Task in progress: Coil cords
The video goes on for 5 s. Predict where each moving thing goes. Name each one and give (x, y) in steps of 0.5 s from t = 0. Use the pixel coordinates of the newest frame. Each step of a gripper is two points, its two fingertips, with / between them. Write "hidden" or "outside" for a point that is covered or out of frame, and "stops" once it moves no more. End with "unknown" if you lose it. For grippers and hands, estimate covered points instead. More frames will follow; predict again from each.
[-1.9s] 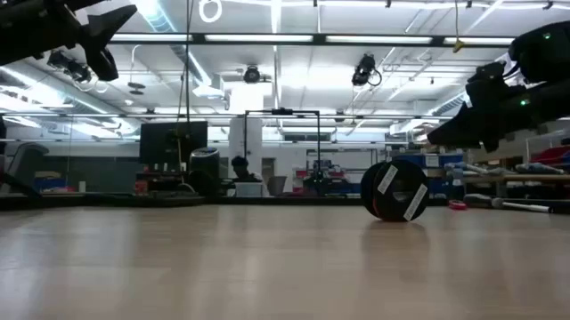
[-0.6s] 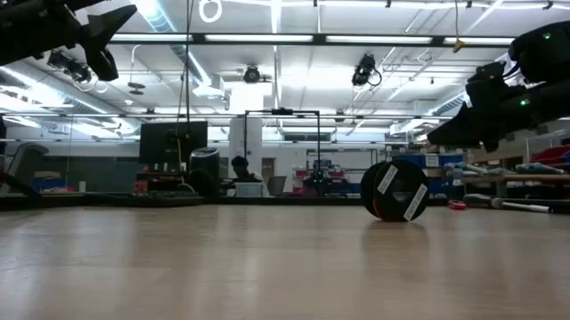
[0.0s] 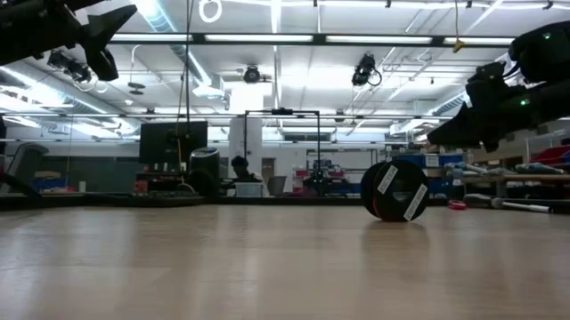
robot's left gripper: (138, 7)/outside (138, 7)/outside (139, 9)/outside (174, 32)/(168, 16) (231, 64)/(231, 51) (297, 96)/(301, 84) (324, 139)/(330, 128) (339, 163)/(344, 158) (339, 162)/(344, 157) (339, 164)/(343, 157) (337, 168)/(342, 160)
robot's right gripper: (428, 138)/(430, 142) (428, 138)/(430, 142) (423, 118)/(425, 123) (414, 93)/(413, 101) (405, 76)/(401, 84) (400, 120)/(397, 126) (420, 144)/(415, 150) (420, 166)/(416, 168) (414, 165)/(411, 167) (414, 180)/(411, 183) (444, 209)/(440, 213)

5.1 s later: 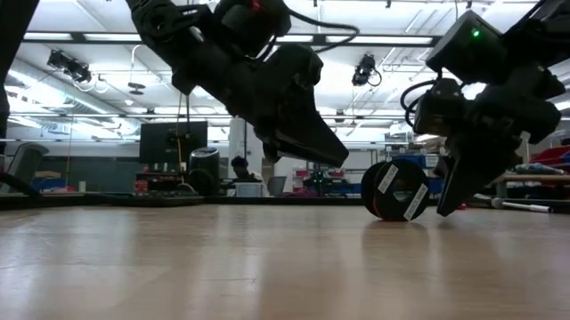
black spool with white labels: (395, 190) (395, 190) (395, 190) (391, 189) (386, 189) (367, 171) (349, 152) (355, 143) (369, 109) (385, 59) hidden
red cord: (390, 191) (390, 191) (390, 191) (388, 190) (385, 190) (366, 171) (349, 151) (355, 141) (369, 108) (385, 60) hidden
robot's left gripper: (340, 164)/(344, 157) (347, 184)/(353, 181) (358, 184)/(365, 180) (360, 178)/(367, 176) (364, 191)/(364, 191) (342, 178)/(342, 178) (335, 143)/(335, 143) (338, 140)/(338, 140) (351, 138)/(351, 138) (357, 23)/(357, 23) outside
robot's right gripper: (443, 208)/(439, 212) (444, 213)/(440, 216) (427, 201)/(423, 204) (412, 186)/(408, 190) (407, 179)/(403, 183) (413, 167)/(410, 170) (389, 170)/(388, 170) (384, 148)/(384, 147) (402, 155)/(401, 153) (416, 158)/(415, 157) (407, 140)/(404, 141)

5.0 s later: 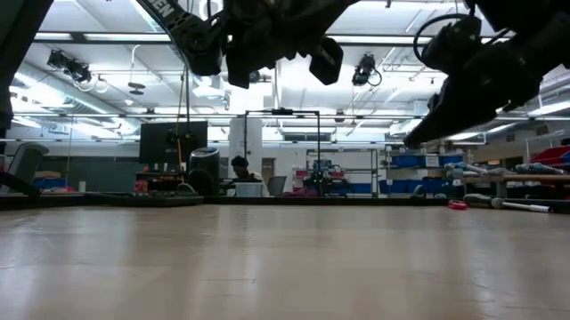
black spool with white labels: hidden (373, 52) (375, 58) (374, 64) (374, 69) (376, 71) (375, 83) (371, 91) (349, 56) stops
red cord: hidden (377, 61) (377, 67) (377, 72) (377, 77) (379, 81) (377, 86) (372, 86) (362, 71) (362, 81) (362, 92)
robot's left gripper: outside (359, 67)/(359, 67) (362, 80)/(361, 80) (361, 80)/(361, 80) (361, 84)/(361, 84) (362, 84)/(362, 84) (364, 93)/(364, 93) (355, 100)/(355, 100) (334, 65)/(334, 65) (341, 105)/(341, 105) (308, 128)/(308, 128)
robot's right gripper: (407, 140)/(404, 141) (399, 97)/(396, 99) (396, 90)/(393, 92) (399, 106)/(397, 107) (387, 88)/(386, 91) (390, 101)/(390, 101) (377, 91)/(377, 91) (378, 61)/(378, 61) (399, 99)/(399, 99) (353, 63)/(353, 63) (404, 73)/(404, 73)

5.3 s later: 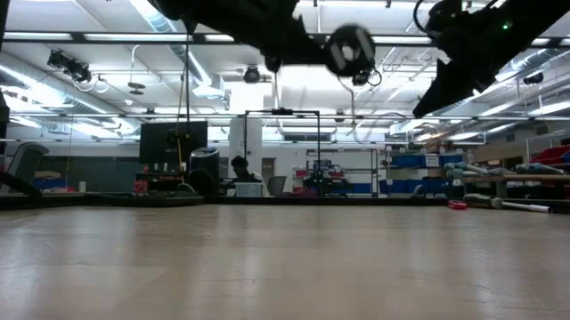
black spool with white labels: (350, 51) (325, 97) (300, 144) (339, 90) (348, 43) (301, 121) (320, 79) (339, 37) (319, 85) (268, 153) (334, 76)
red cord: (362, 98) (352, 110) (342, 123) (390, 139) (377, 111) (369, 64) (380, 85) (392, 107) (395, 80) (379, 80) (405, 124)
robot's left gripper: (334, 61)/(334, 61) (326, 88)/(326, 88) (287, 143)/(287, 143) (326, 97)/(326, 97) (334, 51)/(335, 51) (290, 117)/(290, 117) (283, 141)/(283, 141) (351, 24)/(351, 24) (307, 86)/(307, 86) (258, 145)/(258, 145) (305, 106)/(305, 106)
robot's right gripper: (414, 113)/(414, 113) (362, 47)/(362, 47) outside (437, 94)/(437, 94) (387, 103)/(387, 103) outside (437, 54)/(437, 54) (436, 111)/(436, 111) (424, 30)/(424, 30) (420, 9)/(420, 9) (435, 83)/(435, 83)

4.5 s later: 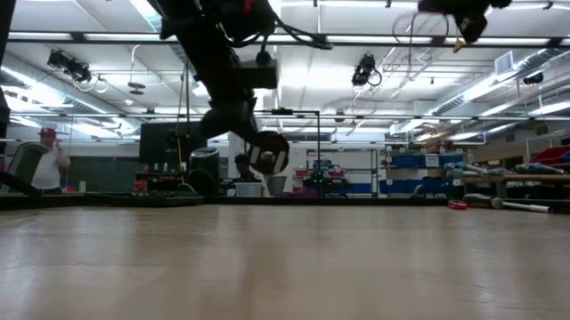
black spool with white labels: (268, 153) (334, 76) (347, 36) (307, 98) (277, 148) (241, 166) (266, 144) (309, 101) (329, 61) (341, 37) (346, 28)
red cord: (379, 80) (405, 124) (401, 121) (367, 83) (369, 85) (413, 135) (435, 171) (433, 169) (429, 152) (435, 163) (450, 193)
robot's left gripper: (258, 145)/(258, 145) (305, 106)/(305, 106) (346, 17)/(346, 17) (292, 111)/(292, 111) (260, 145)/(260, 145) (230, 161)/(230, 161) (231, 154)/(231, 154) (346, 26)/(346, 26) (325, 43)/(325, 43) (332, 45)/(332, 45) (335, 39)/(335, 39)
robot's right gripper: (420, 9)/(420, 9) (435, 83)/(435, 83) (415, 96)/(415, 96) outside outside (450, 67)/(450, 67) (474, 107)/(474, 108) (447, 108)/(447, 109) outside (446, 87)/(439, 99) (395, 79)/(401, 82)

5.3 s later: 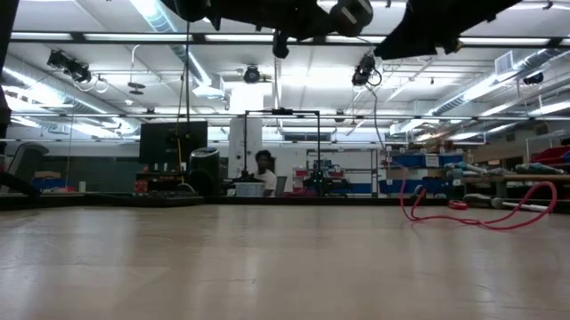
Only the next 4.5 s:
black spool with white labels: (352, 16) (353, 10) (352, 8) (345, 25) (328, 97) (332, 81) (356, 40) (339, 99) (332, 116) (373, 41)
robot's left gripper: (342, 25)/(342, 25) (345, 16)/(345, 16) (344, 15)/(344, 15) (338, 26)/(338, 26) (311, 104)/(311, 104) (318, 99)/(318, 99) (347, 33)/(347, 33) (323, 109)/(323, 109) (321, 122)/(321, 122) (359, 52)/(359, 52)
robot's right gripper: (375, 52)/(382, 55) (361, 47)/(367, 52) (362, 48)/(362, 48) (340, 52)/(340, 52) (340, 48)/(340, 48) (406, 99)/(406, 99) (377, 100)/(377, 100) (363, 26)/(363, 26) (425, 81)/(425, 81) (431, 119)/(431, 119)

